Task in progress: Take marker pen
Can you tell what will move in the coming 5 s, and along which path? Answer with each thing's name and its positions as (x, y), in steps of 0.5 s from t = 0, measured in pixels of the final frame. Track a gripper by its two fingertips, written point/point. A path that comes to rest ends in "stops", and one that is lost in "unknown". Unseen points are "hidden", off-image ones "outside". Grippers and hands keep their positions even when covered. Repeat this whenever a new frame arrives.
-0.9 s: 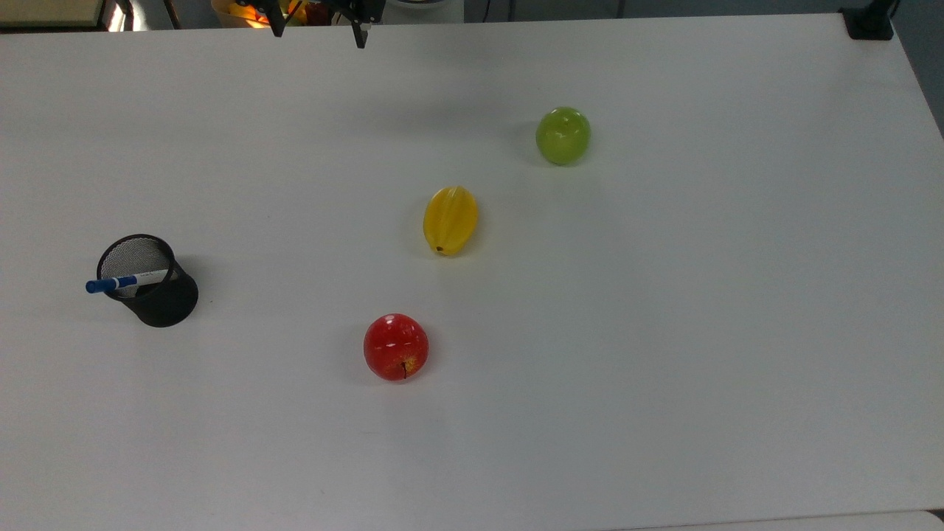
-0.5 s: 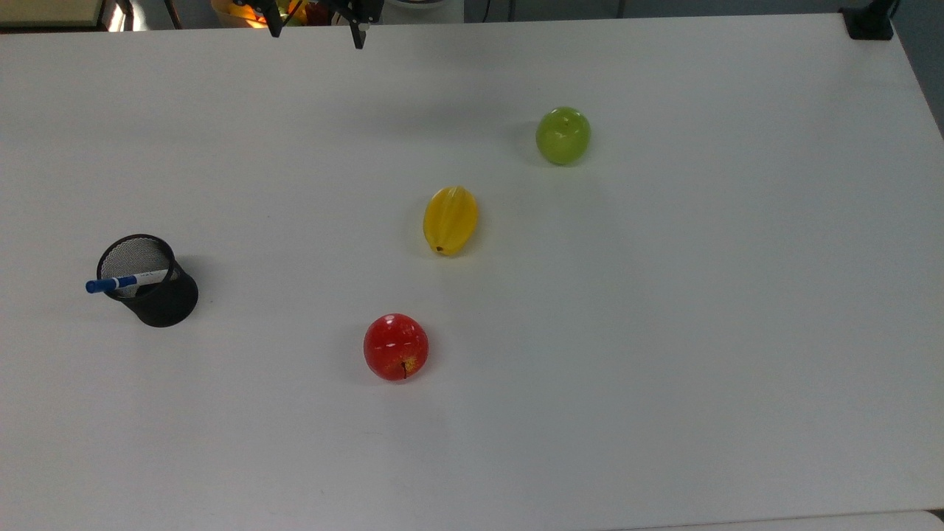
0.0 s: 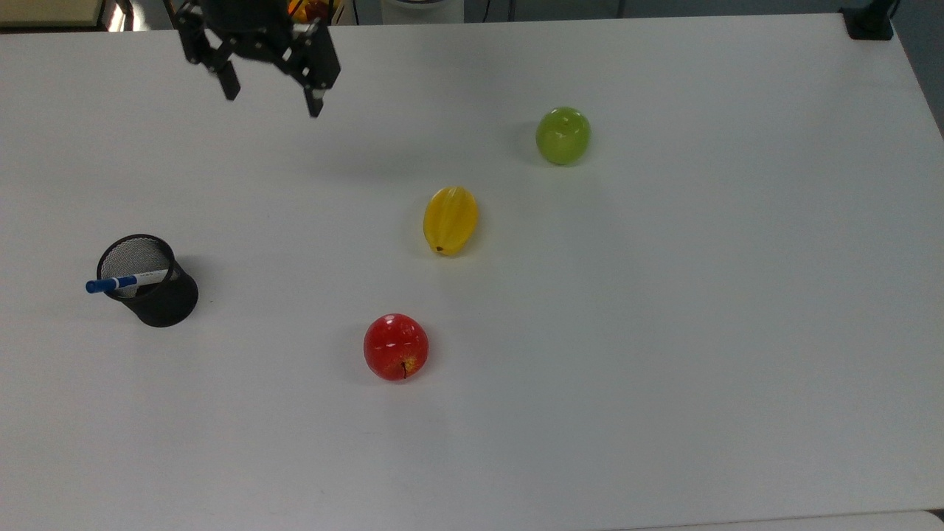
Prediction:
blue and white marker pen: (137, 279) (137, 279) (137, 279) (137, 279) (137, 279) (137, 279) (136, 277) (126, 272) (89, 249) (130, 216) (250, 199)
gripper: (237, 95)/(313, 109) (180, 188)/(251, 210) (87, 226)/(142, 253) (45, 267)/(89, 295) (55, 276)/(93, 301) (58, 277)/(93, 300) (78, 277)/(108, 296) (87, 285)/(97, 291) (31, 247)/(42, 254) (81, 217)/(94, 223) (265, 212)/(279, 215)

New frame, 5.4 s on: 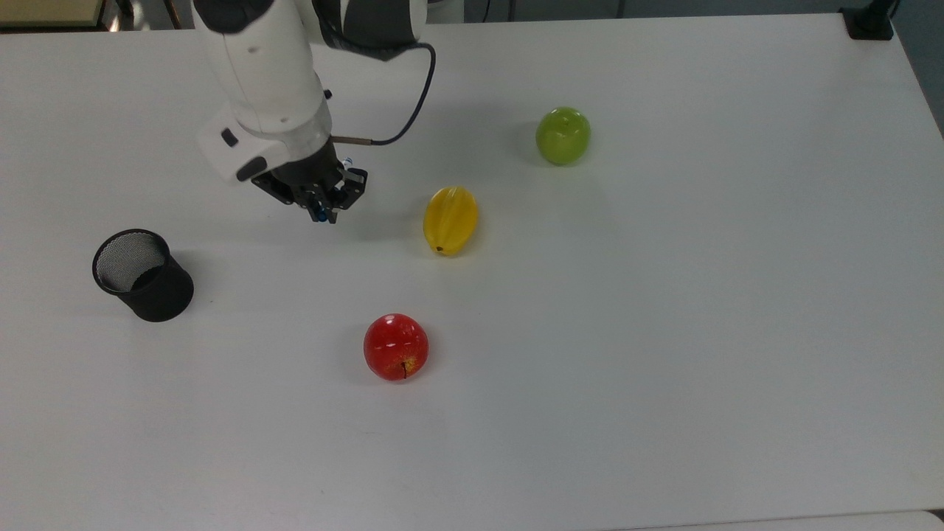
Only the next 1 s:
blue and white marker pen: (335, 187) (344, 200) (346, 209)
gripper: (318, 217)/(331, 218) (335, 228)/(349, 228) (327, 228)/(361, 229)

